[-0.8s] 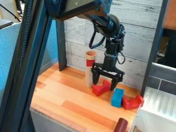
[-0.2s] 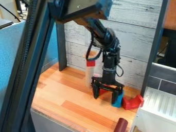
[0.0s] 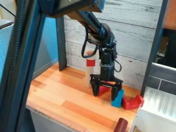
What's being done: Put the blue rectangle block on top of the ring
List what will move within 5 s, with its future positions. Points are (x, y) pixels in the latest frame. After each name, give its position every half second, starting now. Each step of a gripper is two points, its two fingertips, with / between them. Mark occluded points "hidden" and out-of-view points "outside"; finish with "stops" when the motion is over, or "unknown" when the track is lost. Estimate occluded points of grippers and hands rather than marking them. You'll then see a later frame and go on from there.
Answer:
blue rectangular block: (118, 98) (118, 98) (118, 98) (119, 96) (119, 96) (113, 85) (103, 66) (95, 52) (98, 45) (102, 42) (97, 42)
red arch block: (133, 103) (133, 103) (133, 103) (132, 104) (130, 105) stops
black robot gripper: (96, 96)/(113, 100) (101, 95)/(118, 98) (107, 99)/(124, 102) (110, 98)/(127, 103) (112, 99)/(126, 103) (106, 89)/(119, 90) (97, 71)/(110, 69) (89, 57)/(103, 55) (91, 50)/(105, 48) (96, 47)/(109, 46) (91, 47)/(104, 45)

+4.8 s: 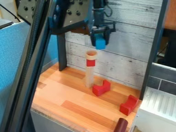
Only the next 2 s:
blue rectangular block: (100, 41) (93, 43) (90, 45) (92, 47) (93, 48)
black robot gripper: (94, 46)/(106, 45) (88, 48)/(100, 46) (84, 50)/(97, 48) (87, 52)/(99, 50) (88, 54)/(100, 52)

